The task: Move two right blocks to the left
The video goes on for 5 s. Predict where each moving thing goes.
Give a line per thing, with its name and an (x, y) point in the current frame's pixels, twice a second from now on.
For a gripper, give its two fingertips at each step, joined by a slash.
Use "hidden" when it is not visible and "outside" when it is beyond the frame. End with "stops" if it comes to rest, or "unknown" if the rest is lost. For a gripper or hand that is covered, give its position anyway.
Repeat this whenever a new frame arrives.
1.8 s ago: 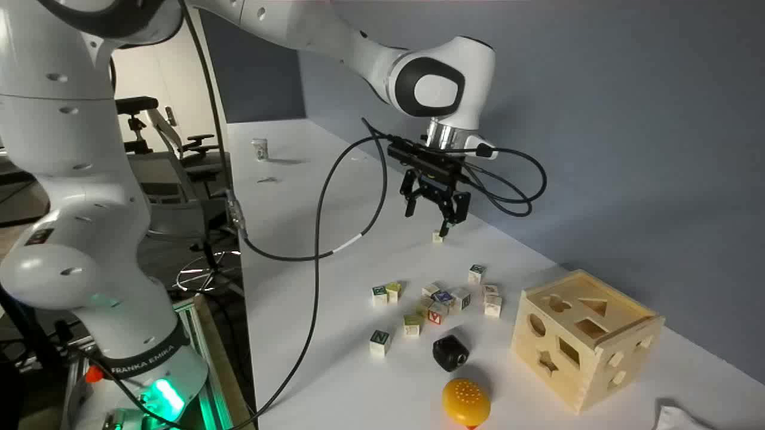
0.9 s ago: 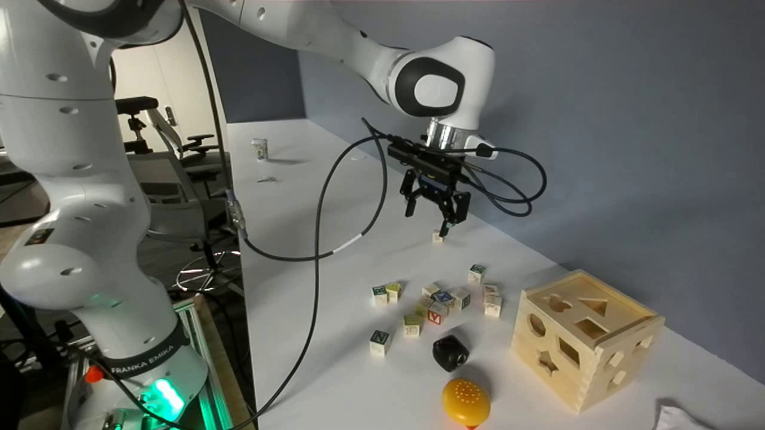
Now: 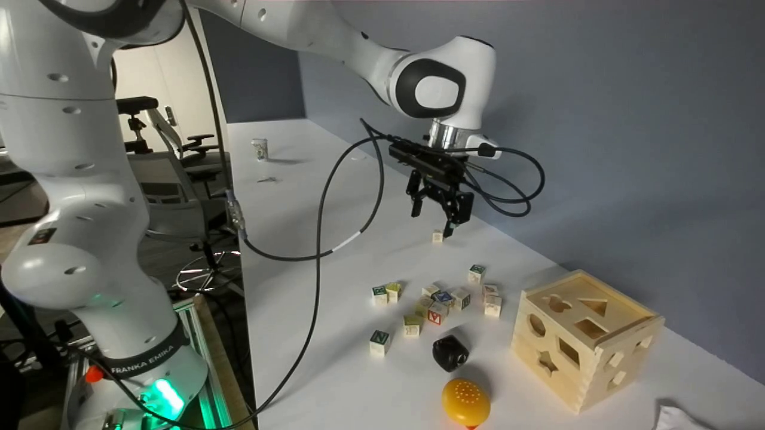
gripper: (446, 237)/(417, 219) (468, 236)/(448, 217) (493, 262)/(483, 240) (486, 304)/(489, 285) (481, 305)/(484, 288) (490, 301)/(489, 279) (501, 301)/(499, 279) (503, 296)/(498, 276) (509, 291)/(506, 270) (502, 292)/(500, 271) (491, 300)/(488, 279)

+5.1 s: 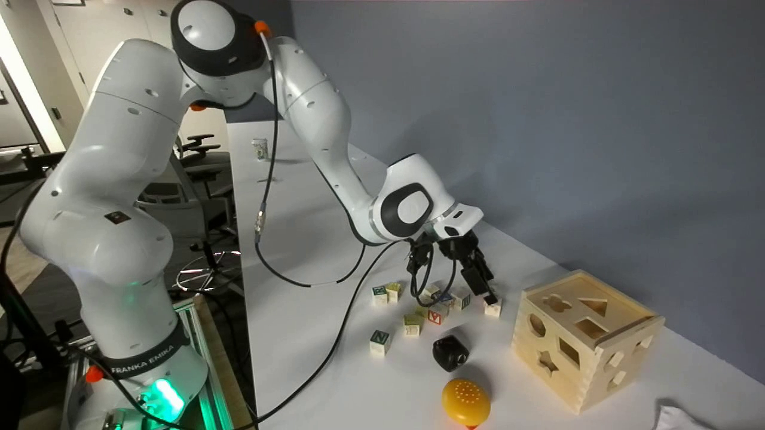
wooden letter block: (493, 306) (493, 306) (493, 306) (494, 307) (495, 308) (495, 308) (495, 309) (495, 310) (495, 310) (493, 294) (476, 269)
wooden block with red letter: (490, 294) (490, 294) (490, 294) (490, 294) (490, 294) (490, 294) (490, 297) (490, 300) (491, 301) (489, 287) (472, 262)
gripper: (492, 300)/(489, 279) (494, 298)/(490, 276) (495, 297)/(492, 275) (487, 300)/(486, 278) (488, 298)/(488, 276) (486, 302)/(485, 279) (487, 311)/(486, 288) (492, 316)/(488, 292) (495, 316)/(488, 293) (495, 301)/(490, 285) (479, 272)/(474, 257)

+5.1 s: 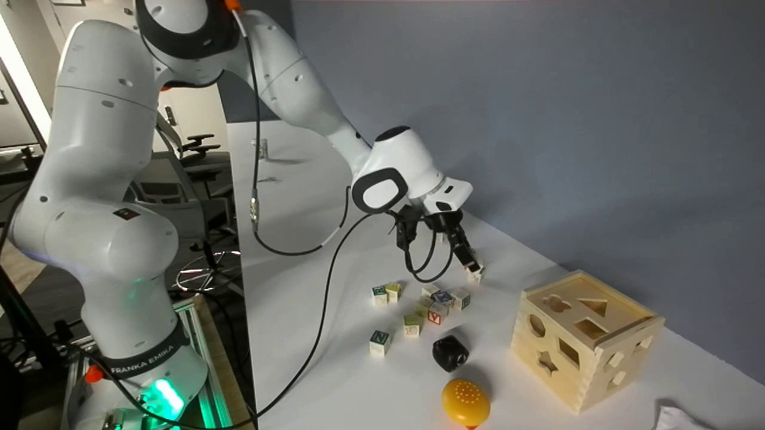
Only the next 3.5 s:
wooden letter block: (473, 265) (435, 234) (407, 237) (397, 254) (402, 263) stops
wooden block with red letter: (470, 258) (433, 228) (405, 231) (396, 247) (401, 257) stops
gripper: (475, 269)/(469, 253) (441, 240)/(435, 225) (409, 245)/(404, 230) (395, 263)/(393, 247) (401, 272)/(399, 256) (407, 276)/(404, 256) (414, 256)/(405, 238) (421, 229)/(405, 220)

